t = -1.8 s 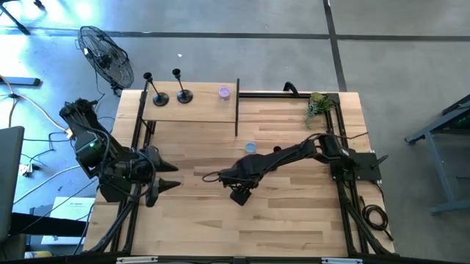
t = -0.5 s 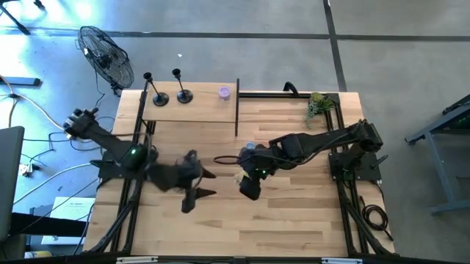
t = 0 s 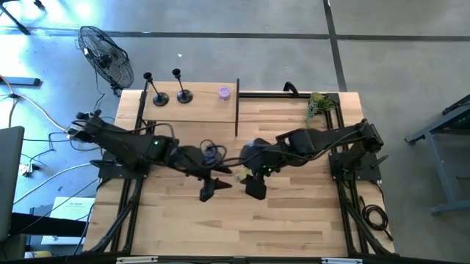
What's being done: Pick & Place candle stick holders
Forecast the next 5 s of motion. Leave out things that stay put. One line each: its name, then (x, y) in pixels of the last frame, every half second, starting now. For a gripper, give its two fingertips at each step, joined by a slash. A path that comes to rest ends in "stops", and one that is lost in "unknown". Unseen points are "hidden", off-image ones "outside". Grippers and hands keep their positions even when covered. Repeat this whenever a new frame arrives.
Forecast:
robot's left gripper: (231, 173)/(232, 186) (239, 171)/(238, 185) (239, 162)/(240, 175) (238, 164)/(238, 178) (241, 165)/(241, 178) (243, 167)/(242, 181) (248, 172)/(246, 184) (248, 174)/(246, 181) (235, 162)/(234, 170) (216, 149)/(216, 159) (218, 150)/(218, 172)

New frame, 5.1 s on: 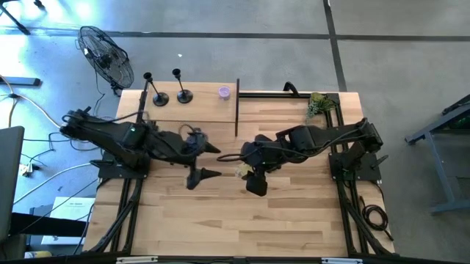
robot's left gripper: (220, 153)/(221, 174) (234, 158)/(235, 179) (238, 158)/(238, 179) (238, 162)/(237, 182) (243, 162)/(242, 182) (245, 161)/(244, 181) (248, 165)/(247, 180) (248, 164)/(247, 179) (248, 163)/(247, 177) stops
robot's right gripper: (243, 177)/(245, 165) (242, 177)/(244, 165) (242, 177)/(244, 165) (242, 177)/(244, 165) (242, 177)/(244, 165) (242, 177)/(244, 165) (242, 177)/(244, 165) (242, 177)/(244, 166) (240, 178)/(243, 163) (236, 178)/(239, 161) (242, 161)/(246, 142)

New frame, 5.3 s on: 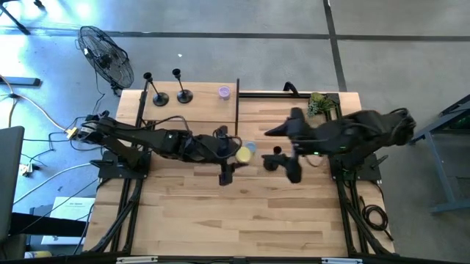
yellow candle in glass holder: (242, 155) (218, 122) (207, 106) (211, 108) (215, 107) (220, 107) stops
robot's left gripper: (247, 150)/(248, 163) (220, 109)/(230, 118) (205, 100)/(218, 104) (209, 104)/(220, 106) (213, 102)/(224, 105) (218, 103)/(228, 106) (217, 102)/(227, 105) (217, 103)/(227, 106) stops
robot's right gripper: (262, 155)/(265, 134) (293, 165)/(292, 141) (320, 174)/(313, 148) (338, 175)/(327, 148) (336, 172)/(327, 145) stops

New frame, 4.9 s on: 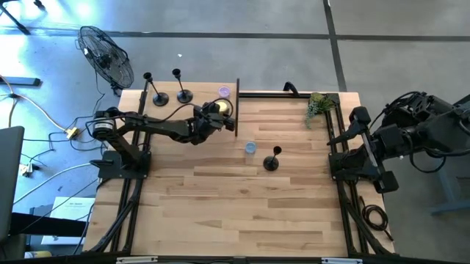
robot's left gripper: (219, 105)/(229, 109) (219, 106)/(230, 110) (218, 106)/(233, 113) (212, 105)/(228, 113) (209, 114)/(223, 126) (203, 132)/(206, 150) (204, 144)/(202, 163) stops
robot's right gripper: (335, 172)/(326, 145) (335, 172)/(326, 145) (335, 173)/(326, 146) (336, 174)/(326, 148) (336, 159)/(330, 132) (321, 148)/(324, 127) (296, 164)/(305, 150) (277, 165)/(286, 154) (272, 162)/(281, 151) (266, 161)/(274, 151) (265, 159)/(270, 153)

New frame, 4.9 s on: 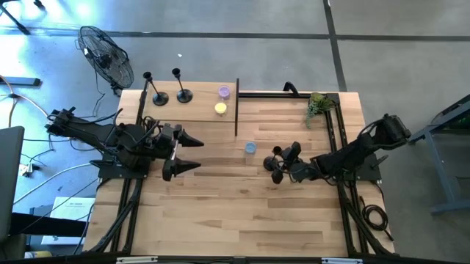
black candlestick holder: (272, 159) (265, 161) (258, 162) (250, 163) (239, 158) (228, 159) (222, 161) (222, 161) (222, 161) (222, 160) (221, 157)
robot's left gripper: (204, 146)/(201, 165) (204, 146)/(201, 165) (204, 145)/(201, 163) (204, 147)/(200, 165) (209, 134)/(210, 158) (222, 133)/(224, 158) (224, 139)/(224, 164) (230, 142)/(230, 167) (230, 144)/(231, 162) (231, 149)/(231, 157) (233, 151)/(233, 153)
robot's right gripper: (265, 160)/(270, 152) (267, 159)/(267, 158) (258, 163)/(258, 163) (244, 159)/(244, 158) (233, 155)/(233, 155) (218, 162)/(218, 162) stops

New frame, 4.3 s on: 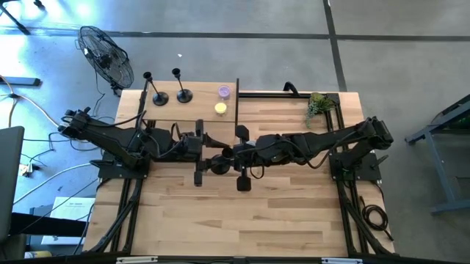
black candlestick holder: (222, 161) (221, 158) (221, 155) (220, 153) (203, 133) (185, 114) (171, 102) (162, 102) (160, 103) stops
robot's left gripper: (231, 147)/(231, 159) (233, 152)/(233, 154) (233, 149)/(233, 151) (230, 146)/(230, 148) (223, 123)/(223, 124) (197, 96)/(199, 97) (173, 90)/(174, 90) (164, 88)/(166, 89) (154, 88)/(156, 88) (154, 92)/(155, 92) (155, 93)/(156, 93)
robot's right gripper: (216, 161)/(216, 160) (216, 160)/(216, 160) (216, 161)/(217, 156) (224, 156)/(227, 140) (250, 146)/(254, 128) (284, 133)/(288, 115) (297, 133)/(300, 115) (298, 134)/(300, 116) (297, 134)/(300, 117) stops

